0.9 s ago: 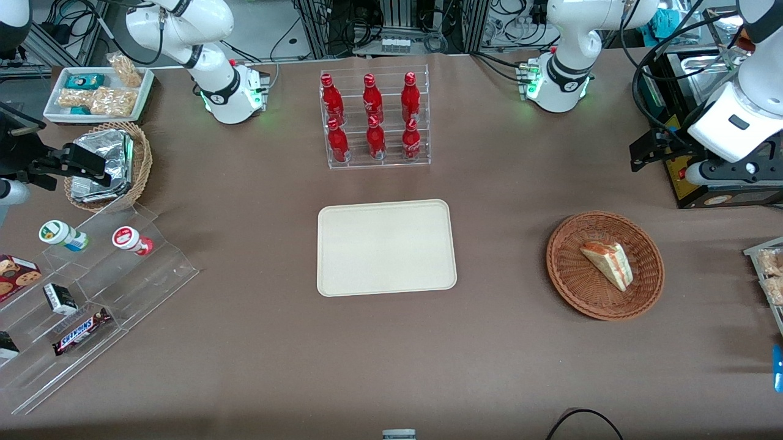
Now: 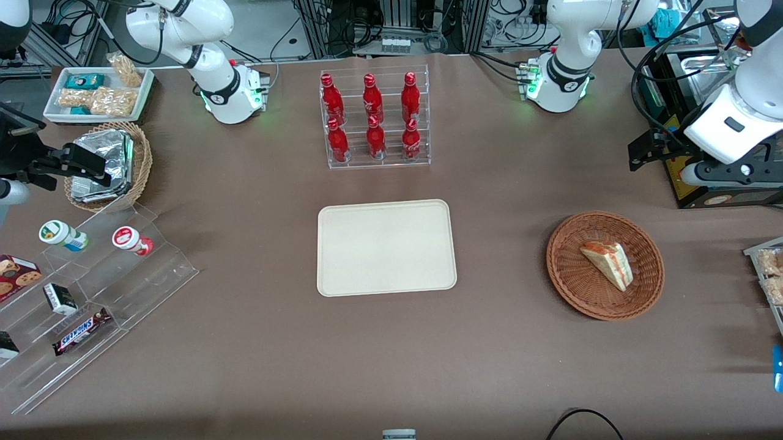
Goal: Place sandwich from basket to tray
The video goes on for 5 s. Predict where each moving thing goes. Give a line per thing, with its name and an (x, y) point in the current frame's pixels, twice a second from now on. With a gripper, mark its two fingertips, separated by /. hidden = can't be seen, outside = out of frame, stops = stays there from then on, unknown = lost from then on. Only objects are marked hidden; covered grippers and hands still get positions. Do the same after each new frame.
triangular sandwich: (609, 263) (609, 263) (609, 263) (609, 263) (609, 263) (558, 260) (494, 258) (426, 253) (392, 245) (386, 242) (386, 241)
right gripper: (696, 182)/(745, 182) (663, 211)/(712, 211) (647, 246)/(687, 243) (630, 256)/(663, 250) (614, 266)/(639, 257) (556, 266)/(577, 259) (488, 265)/(507, 261) (418, 259)/(436, 256) (383, 249)/(402, 248) (401, 249)/(423, 247) (431, 252)/(458, 249)

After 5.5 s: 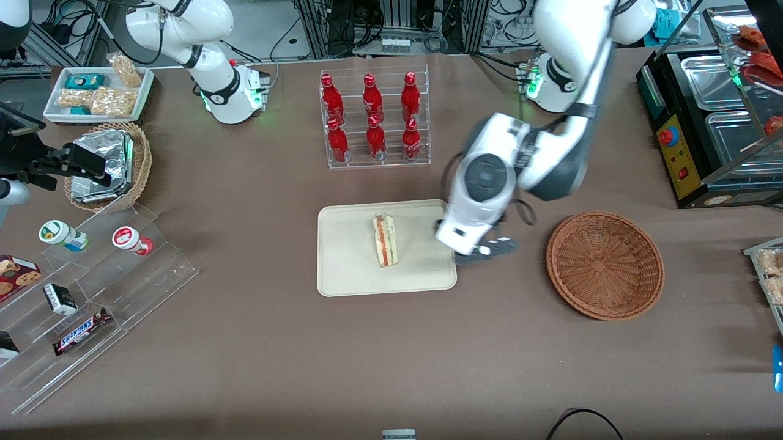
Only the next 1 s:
right gripper: (464, 255)/(495, 251) (547, 234)/(588, 231) (631, 212)/(680, 212)

